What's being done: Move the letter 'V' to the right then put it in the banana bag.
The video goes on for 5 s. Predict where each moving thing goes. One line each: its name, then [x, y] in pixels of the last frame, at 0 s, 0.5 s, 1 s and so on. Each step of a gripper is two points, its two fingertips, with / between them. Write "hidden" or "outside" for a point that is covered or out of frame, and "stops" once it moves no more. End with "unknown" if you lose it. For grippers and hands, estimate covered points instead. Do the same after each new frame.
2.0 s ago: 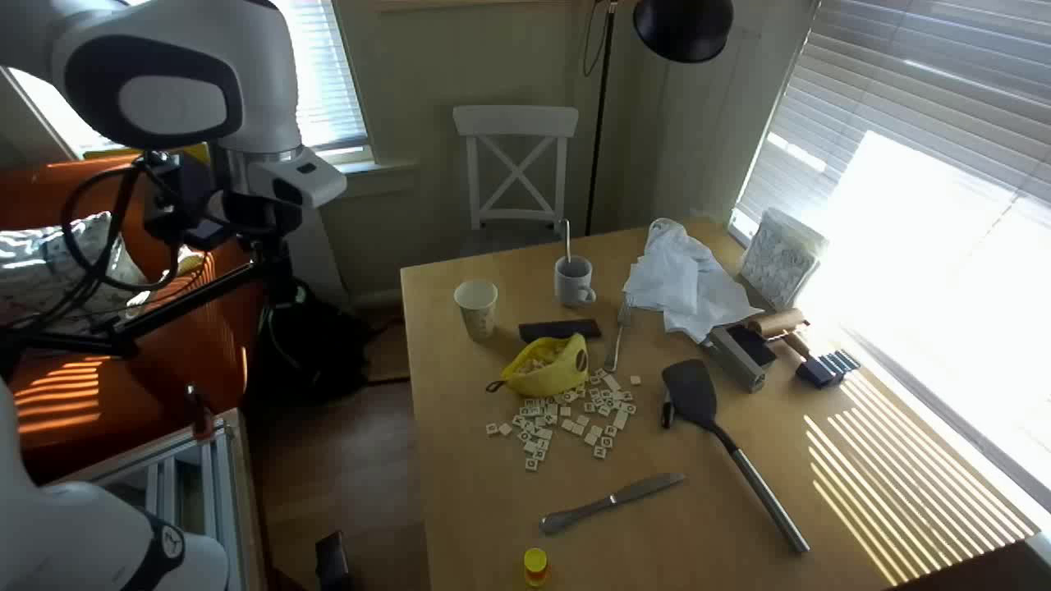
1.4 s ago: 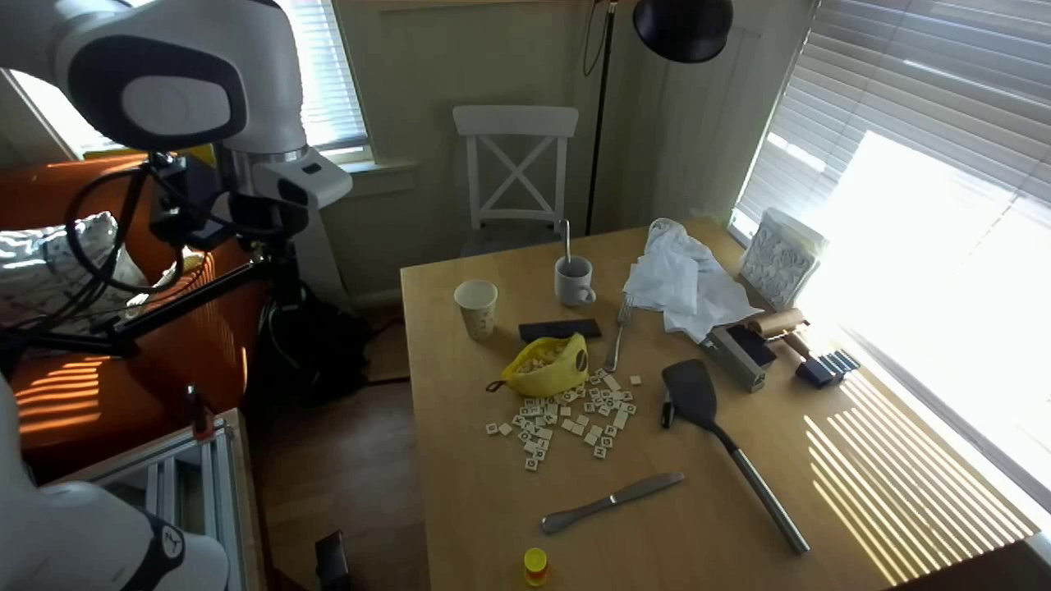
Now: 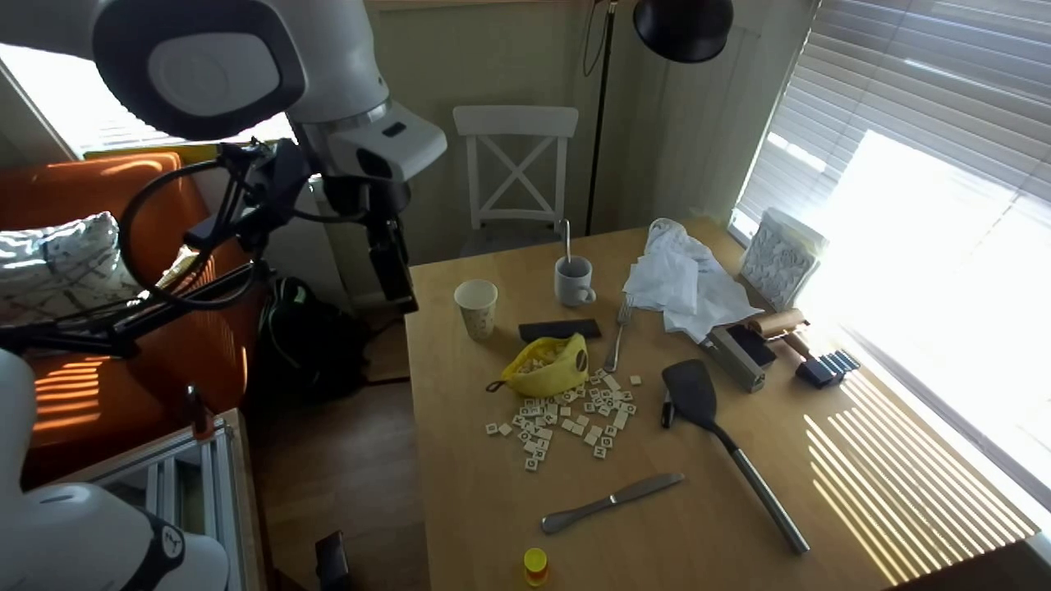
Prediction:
gripper: [412, 309]/[405, 265] [447, 335]/[440, 288] [510, 368]/[504, 336] [525, 381]/[522, 376] [526, 401]/[526, 400] [527, 401]/[527, 401] [525, 419]/[525, 419] [535, 426]/[534, 426] [538, 430]/[537, 430] [538, 430]/[538, 429] [551, 427]/[550, 427]

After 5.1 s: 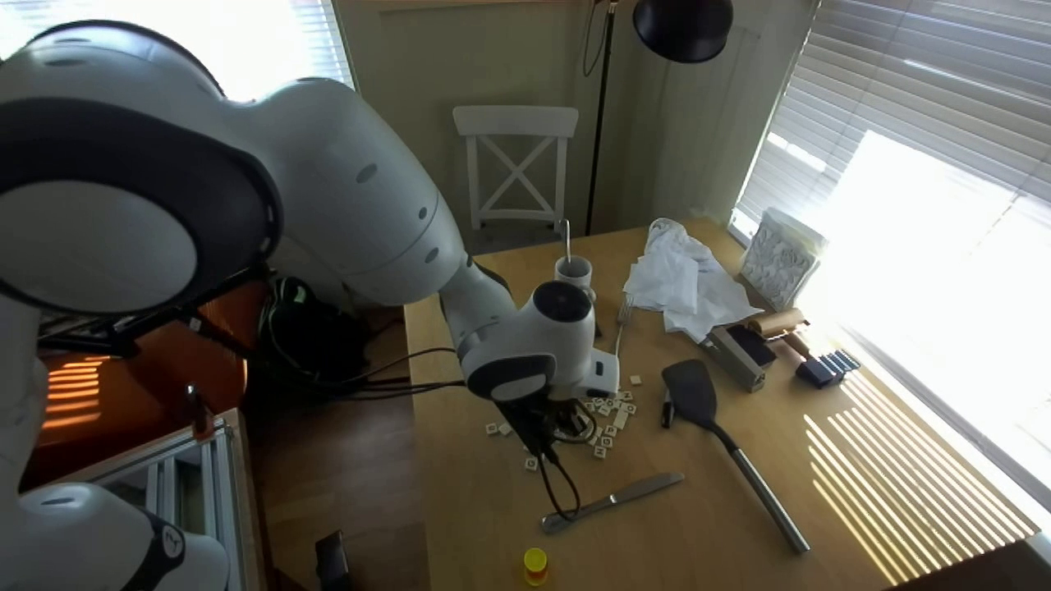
gripper: [555, 427]/[555, 427] [568, 435]/[568, 434] [576, 448]/[576, 448] [583, 462]/[583, 462] [584, 481]/[584, 480] [581, 490]/[581, 489] [580, 488]/[580, 487] [559, 484]/[558, 456] [556, 459]/[560, 408] [545, 462]/[531, 414] [547, 467]/[532, 418]

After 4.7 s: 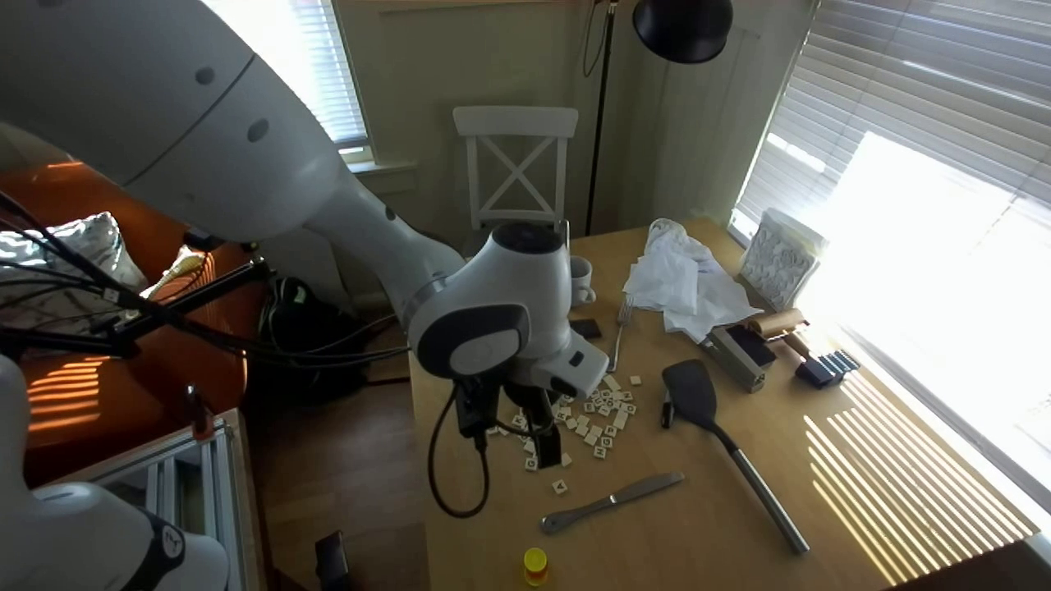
cream letter V tile: [560, 486] [560, 486] hidden [560, 486] [560, 486] [560, 486] [560, 486] [566, 458] hidden hidden hidden
gripper: [546, 464]/[531, 416] [551, 473]/[535, 424] [554, 489]/[538, 445] [563, 495]/[549, 459] [574, 498]/[560, 466] [570, 499]/[559, 476] [565, 495]/[557, 477] [570, 472]/[564, 462] [561, 371]/[553, 364] [536, 362]/[527, 356] [534, 365]/[525, 359]

